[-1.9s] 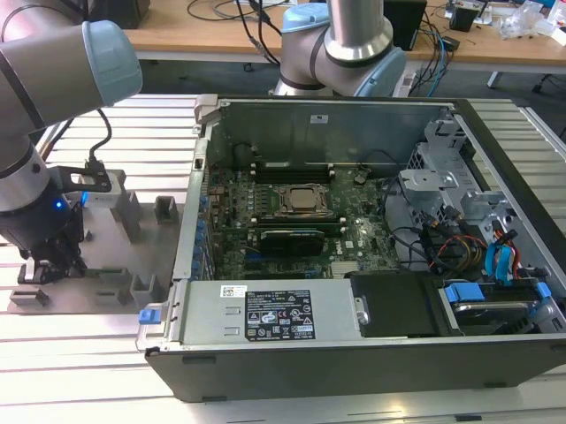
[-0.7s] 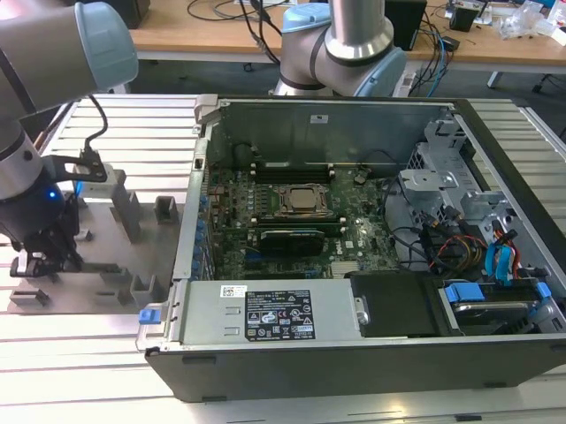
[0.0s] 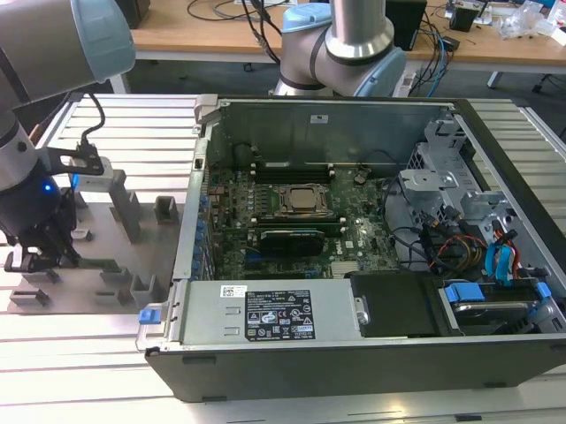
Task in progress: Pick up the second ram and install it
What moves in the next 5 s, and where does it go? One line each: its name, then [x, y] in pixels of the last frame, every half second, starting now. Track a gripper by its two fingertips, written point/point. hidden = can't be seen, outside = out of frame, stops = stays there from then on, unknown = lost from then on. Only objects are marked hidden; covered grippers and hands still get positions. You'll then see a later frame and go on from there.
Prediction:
green RAM stick: [73, 263] [72, 262] [70, 260] [67, 257] [64, 253] [61, 249] [58, 246] [56, 242] [52, 238] [48, 233] [45, 229]
black two-finger gripper: [72, 266]/[73, 261] [70, 264]/[72, 260] [68, 262]/[70, 258] [66, 258]/[68, 254] [63, 255]/[65, 250] [60, 251]/[62, 247] [57, 248]/[59, 244] [54, 245]/[56, 240] [50, 240]/[52, 236] [46, 236]/[48, 231] [42, 231]/[45, 227]

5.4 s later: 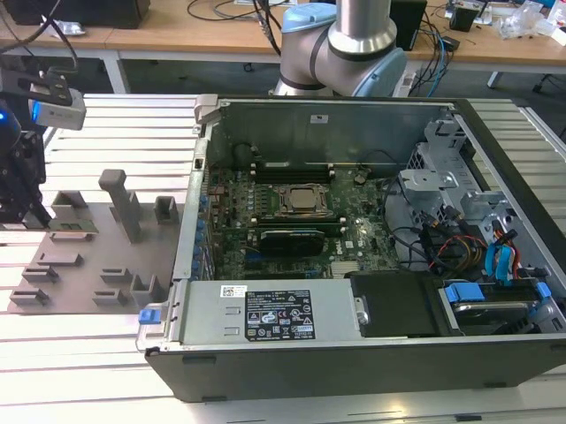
green RAM stick: [42, 225] [38, 219] [34, 213] [30, 207] [22, 199] [9, 189] [3, 174] [0, 161] [39, 160] [72, 160] [101, 160]
black two-finger gripper: [39, 228]/[42, 223] [34, 222]/[37, 218] [30, 216]/[32, 212] [25, 210]/[28, 206] [18, 202]/[20, 198] [8, 192]/[11, 188] outside outside outside [71, 163]/[74, 157] [100, 163]/[103, 157]

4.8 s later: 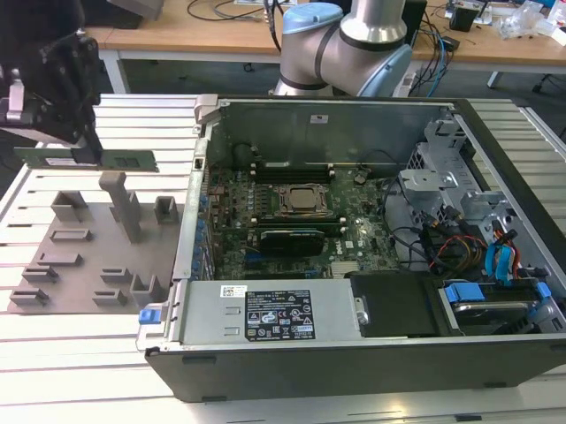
green RAM stick: [87, 160] [123, 159] [160, 159] [197, 159] [227, 158] [256, 158] [285, 157] [312, 157] [322, 157] [329, 162] [335, 166]
black two-finger gripper: [86, 163]/[88, 157] [122, 163]/[125, 157] [160, 162]/[162, 157] [198, 162]/[200, 156] [229, 161]/[230, 156] [259, 161]/[260, 155] [289, 160]/[289, 155] [316, 160]/[316, 155] [325, 160]/[325, 155] [334, 165]/[334, 159] [340, 170]/[340, 164]

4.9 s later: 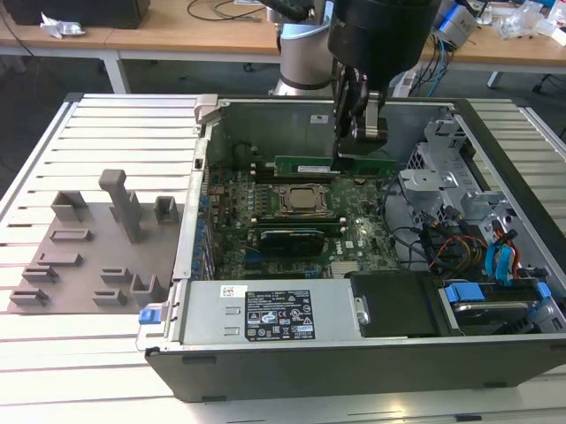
green RAM stick: [335, 166] [335, 166] [335, 166] [335, 165] [334, 165] [334, 166] [334, 166] [334, 167] [333, 169] [332, 173] [331, 177]
black two-finger gripper: [341, 170]/[341, 164] [340, 169]/[340, 164] [339, 169]/[339, 163] [339, 168]/[339, 163] [338, 168]/[338, 163] [338, 168]/[338, 163] [337, 169]/[337, 163] [337, 169]/[337, 164] [337, 171]/[337, 166] [336, 175]/[336, 170] [335, 180]/[335, 174]

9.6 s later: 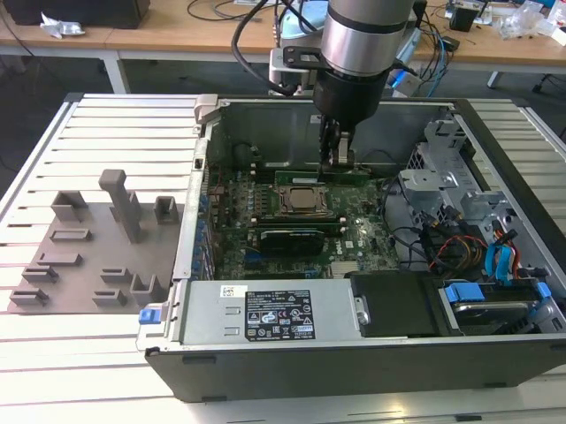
green RAM stick: [322, 178] [321, 179] [321, 179] [320, 180] [319, 180] [315, 188] [311, 195] [307, 203] [304, 209] [303, 211] [301, 213]
black two-finger gripper: [325, 181]/[325, 176] [324, 182]/[324, 176] [323, 182]/[323, 177] [323, 182]/[323, 177] [322, 183]/[322, 178] [318, 190]/[318, 185] [314, 197]/[314, 192] [310, 204]/[310, 200] [307, 211]/[307, 206] [305, 212]/[305, 208] [304, 214]/[304, 210]

